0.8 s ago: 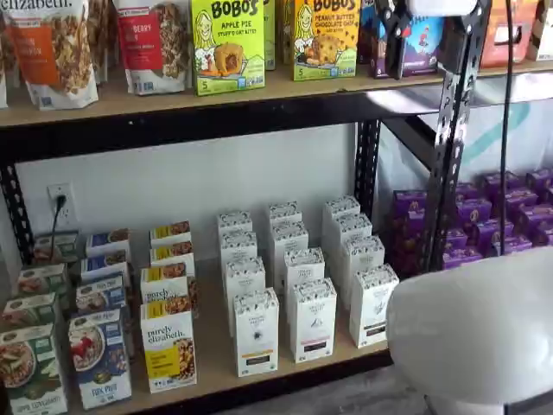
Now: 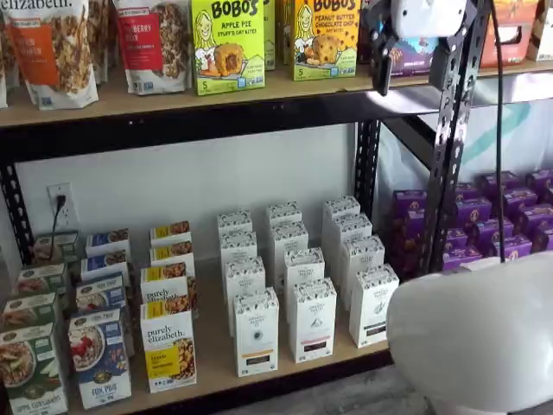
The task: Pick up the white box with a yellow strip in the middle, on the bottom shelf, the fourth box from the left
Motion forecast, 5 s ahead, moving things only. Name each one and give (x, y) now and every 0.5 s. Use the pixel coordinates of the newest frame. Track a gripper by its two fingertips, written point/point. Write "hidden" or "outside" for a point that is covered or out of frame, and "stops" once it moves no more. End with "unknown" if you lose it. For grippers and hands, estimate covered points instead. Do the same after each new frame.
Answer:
gripper: (383, 87)/(434, 83) (363, 121)/(412, 118) (348, 155)/(395, 148) (324, 187)/(370, 180) (292, 223)/(337, 217) (275, 250)/(318, 242) (271, 270)/(311, 264) (267, 296)/(304, 289) (266, 304)/(303, 297) (261, 302)/(296, 294) (258, 301)/(291, 293)

